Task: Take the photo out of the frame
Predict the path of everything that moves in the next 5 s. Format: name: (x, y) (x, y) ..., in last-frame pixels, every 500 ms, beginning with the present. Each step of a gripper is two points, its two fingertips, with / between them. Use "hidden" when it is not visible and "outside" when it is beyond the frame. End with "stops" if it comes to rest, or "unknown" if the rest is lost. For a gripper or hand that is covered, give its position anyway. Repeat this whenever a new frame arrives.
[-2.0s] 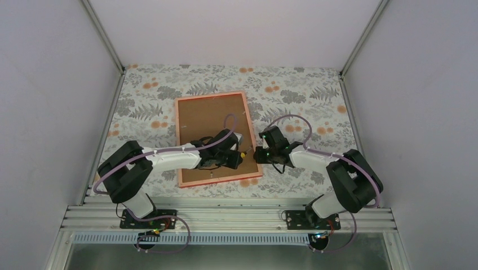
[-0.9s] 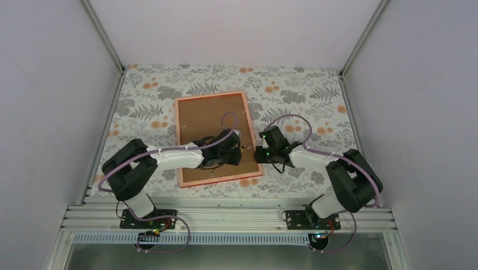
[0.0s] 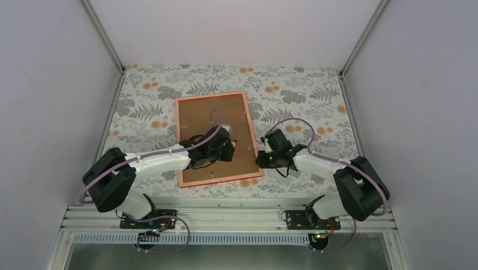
red picture frame with sunset photo: (215, 137) (215, 137) (215, 137) (215, 137) (220, 146) (222, 153) stops
yellow screwdriver: (232, 145) (225, 140) (223, 139) (223, 140) (228, 141) (236, 138) (240, 139) (242, 138) (242, 137) (239, 136) (231, 133)
robot's left gripper: (230, 149)/(234, 150) (223, 145)/(226, 145) (221, 144)/(224, 144) (221, 144)/(225, 145) (225, 147)/(229, 147) (234, 142)/(238, 142) (239, 143)/(243, 144) (241, 142)/(244, 143) (241, 141)/(244, 141) (238, 138)/(242, 138) (232, 139)/(236, 139)
robot's right gripper: (256, 161)/(259, 161) (254, 151)/(261, 151) (247, 126)/(254, 126) (248, 123)/(251, 123) (253, 132)/(255, 132) (255, 140)/(256, 140) stops

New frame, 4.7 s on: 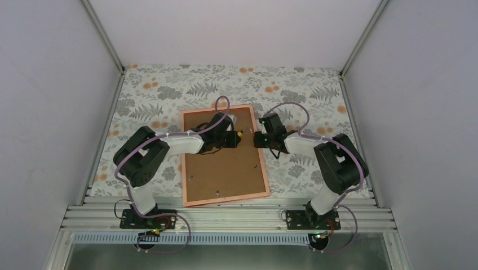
red picture frame with sunset photo: (222, 153) (222, 154) (230, 149) (244, 145) (244, 145) (237, 144) (219, 143) (212, 140) stops
yellow screwdriver: (238, 136) (226, 131) (211, 137) (206, 139) (206, 139) (206, 139) (206, 139) (203, 138) (202, 139) stops
robot's left gripper: (237, 140)/(240, 140) (224, 135)/(228, 135) (208, 142)/(212, 142) (204, 143)/(208, 143) (204, 143)/(208, 143) (204, 143)/(208, 143) (204, 143)/(208, 143) (201, 142)/(205, 142) (200, 143)/(204, 143) (202, 145)/(205, 145) (203, 146)/(206, 146)
robot's right gripper: (255, 140)/(256, 140) (256, 141)/(257, 141) (264, 139)/(266, 139) (281, 136)/(285, 137) (275, 149)/(286, 153) (259, 161)/(272, 164) (230, 167)/(242, 168) (229, 155)/(242, 154) (245, 115)/(256, 113) (244, 111)/(252, 108) (250, 111)/(254, 109)

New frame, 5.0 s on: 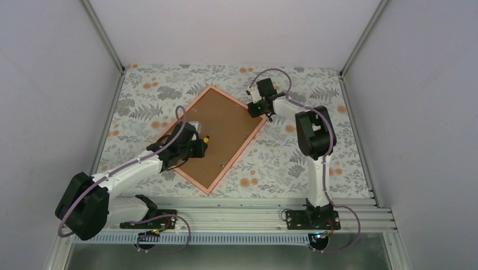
red picture frame with sunset photo: (211, 136) (217, 128) (217, 128) (211, 133) (208, 135) stops
yellow screwdriver: (205, 142) (205, 142) (212, 142) (221, 145) (226, 145) (233, 143) (239, 142) stops
robot's left gripper: (203, 146)/(206, 146) (203, 146)/(207, 146) (209, 146)/(213, 146) (219, 149)/(223, 150) (224, 149)/(227, 150) (232, 146)/(235, 147) (238, 146)/(241, 146) (240, 145)/(243, 146) (240, 145)/(243, 147) (238, 147)/(241, 149) (232, 147)/(235, 149)
robot's right gripper: (251, 111)/(254, 109) (264, 118)/(267, 117) (265, 132)/(268, 132) (256, 148)/(260, 148) (252, 152)/(258, 152) (254, 149)/(259, 149) stops

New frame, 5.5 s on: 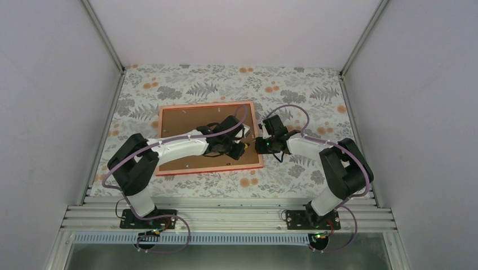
red picture frame with sunset photo: (209, 137) (209, 137) (209, 137) (209, 137) (209, 137) (211, 137) (217, 137) (222, 138) stops
yellow screwdriver: (243, 146) (243, 146) (243, 146) (243, 145) (240, 145) (226, 141) (200, 130) (171, 114) (164, 107) stops
robot's left gripper: (240, 150)/(243, 152) (240, 151)/(243, 153) (241, 150)/(244, 151) (241, 150)/(245, 151) (239, 149)/(242, 150) (229, 148)/(233, 148) (194, 135)/(198, 134) (163, 120)/(167, 118) (161, 105)/(164, 104) (157, 105)/(165, 104) (154, 111)/(166, 108)
robot's right gripper: (256, 147)/(258, 147) (257, 147)/(259, 147) (257, 147)/(259, 147) (257, 147)/(259, 147) (257, 146)/(259, 146) (258, 146)/(260, 146) (270, 146)/(272, 146) (275, 144)/(278, 144) (272, 142)/(277, 143) (270, 142)/(278, 143) (263, 143)/(275, 143)

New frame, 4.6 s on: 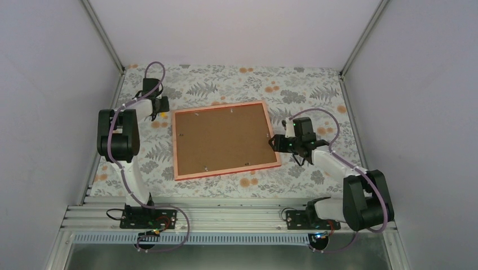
red picture frame with sunset photo: (223, 138) (223, 138) (223, 138) (227, 137) (234, 137) (235, 133) (234, 131) (234, 131) (234, 131) (233, 130) (235, 123)
robot's left gripper: (156, 106)/(165, 104) (157, 119)/(170, 116) (168, 148)/(181, 145) (178, 154)/(184, 153) (185, 149)/(188, 149) (184, 143)/(187, 142) (183, 139)/(186, 139) (182, 139)/(186, 139) (182, 137)/(185, 136) (180, 132)/(184, 132) (156, 119)/(167, 115)
robot's right gripper: (270, 142)/(278, 142) (260, 144)/(271, 143) (244, 155)/(256, 149) (236, 163)/(248, 155) (231, 168)/(243, 158) (225, 175)/(236, 161) (227, 174)/(236, 159) (227, 163)/(235, 151) (229, 160)/(232, 153) (231, 154)/(232, 150) (231, 144)/(233, 140)

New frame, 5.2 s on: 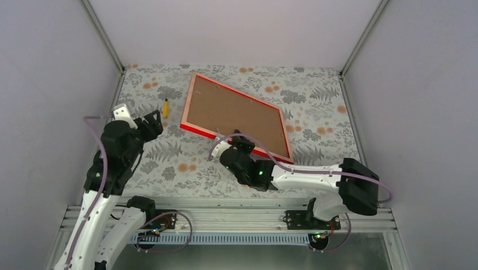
red picture frame with sunset photo: (237, 118) (217, 102) (223, 99) (244, 108) (248, 123) (248, 128) (242, 136) stops
robot's left gripper: (140, 119)/(158, 111) (135, 129)/(156, 119) (140, 129)/(160, 120) (146, 133)/(165, 123) (155, 141)/(174, 132) (165, 151)/(182, 141) (167, 152)/(183, 141) (167, 152)/(183, 142) (177, 157)/(195, 149) (184, 155)/(203, 149) (188, 153)/(205, 149)
robot's right gripper: (234, 136)/(236, 133) (224, 123)/(228, 120) (224, 115)/(228, 113) (257, 117)/(259, 119) (263, 133)/(263, 135) (261, 135)/(261, 138) (253, 155)/(257, 165) (254, 156)/(265, 173) (267, 134)/(287, 144) (279, 115)/(297, 120) (274, 124)/(288, 127)

